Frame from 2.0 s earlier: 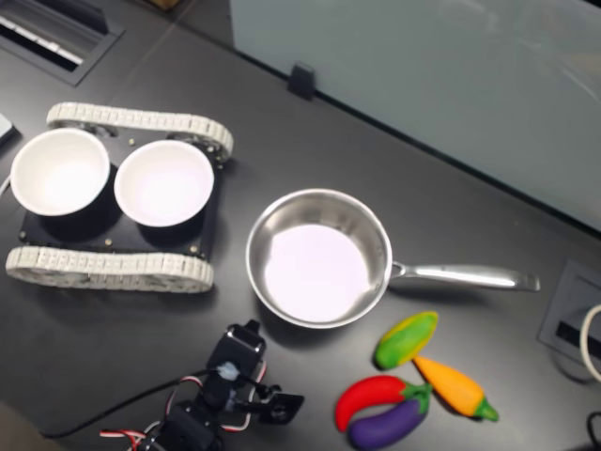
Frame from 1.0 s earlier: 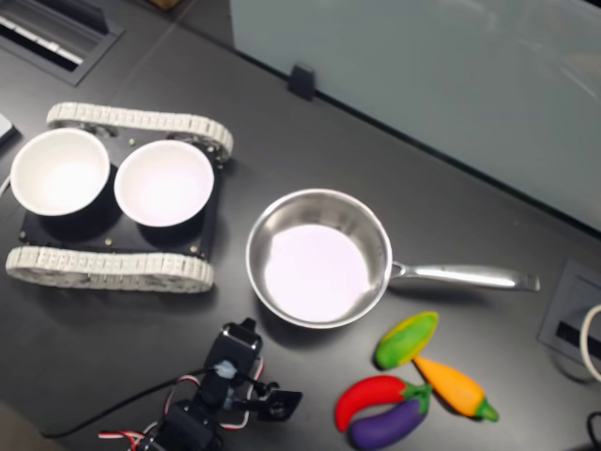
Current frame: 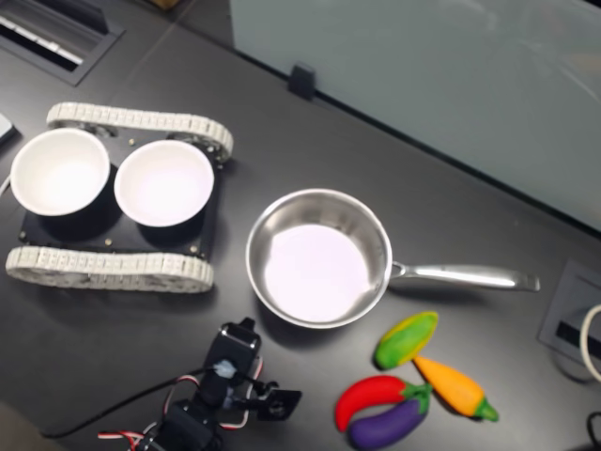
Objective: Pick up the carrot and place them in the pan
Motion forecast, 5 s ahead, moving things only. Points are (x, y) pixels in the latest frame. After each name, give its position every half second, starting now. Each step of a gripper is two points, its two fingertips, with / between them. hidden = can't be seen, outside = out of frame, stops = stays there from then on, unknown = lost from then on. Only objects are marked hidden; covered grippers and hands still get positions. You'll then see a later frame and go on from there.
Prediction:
robot's right gripper: (255, 313)/(253, 315) (252, 317)/(250, 319) (258, 321)/(256, 323) (263, 321)/(262, 322) (277, 319)/(275, 320) (312, 317)/(310, 318) (362, 332)/(359, 332) (422, 351)/(420, 351) (439, 357)/(434, 357) (489, 369)/(452, 372) (507, 390)/(456, 396)

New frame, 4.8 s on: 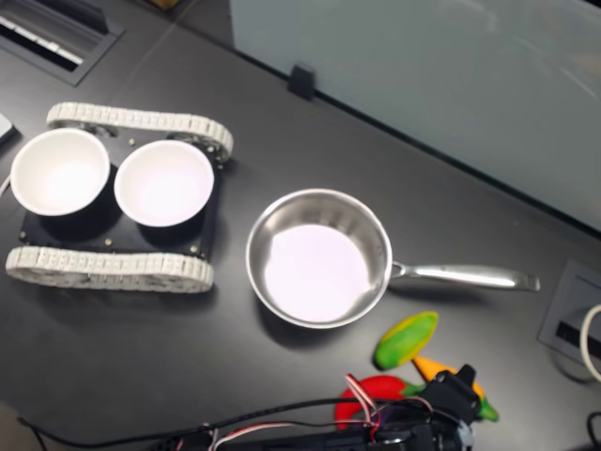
orange toy carrot: (456, 388) (456, 388) (456, 388) (456, 388) (456, 388) (456, 389) (455, 391) (451, 395) (470, 408) (495, 406) (512, 396)
robot's right gripper: (496, 378)/(449, 384) (520, 405)/(462, 413) (525, 406)/(454, 416) (510, 398)/(443, 410) (500, 395)/(439, 406) (481, 392)/(435, 401) (459, 396)/(437, 400) (449, 398)/(444, 399) (472, 404)/(467, 405) (505, 399)/(500, 399) (528, 388)/(523, 387)

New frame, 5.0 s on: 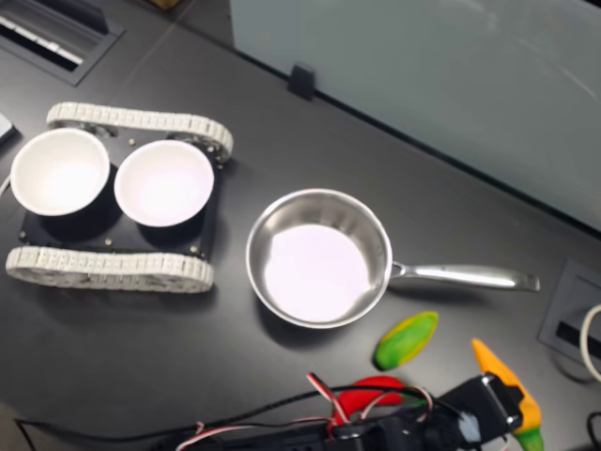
orange toy carrot: (512, 396) (474, 343) (410, 293) (352, 267) (328, 256) (316, 252) (314, 243) (329, 244) (319, 264) stops
robot's right gripper: (528, 388)/(523, 387) (490, 336)/(486, 336) (424, 287)/(420, 288) (362, 260)/(359, 261) (334, 249)/(332, 251) (324, 247)/(321, 249) (333, 237)/(318, 250) (340, 224)/(310, 253) (350, 207)/(300, 257) (340, 214)/(304, 248) (285, 244)/(283, 246)

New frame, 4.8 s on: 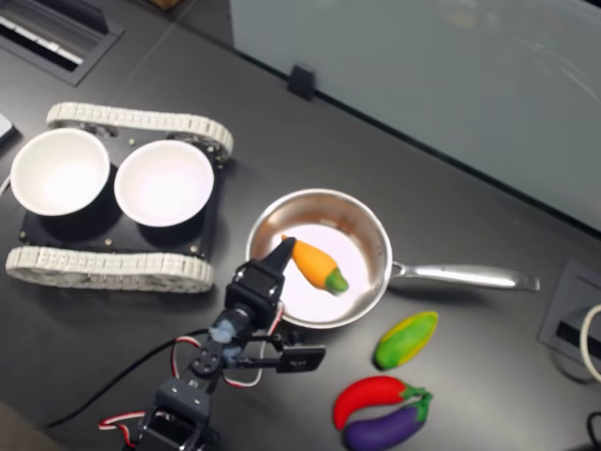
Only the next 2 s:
robot's right gripper: (303, 239)/(297, 245) (262, 254)/(262, 255) (258, 285)/(257, 286) (262, 308)/(261, 310) (260, 328)/(258, 329)

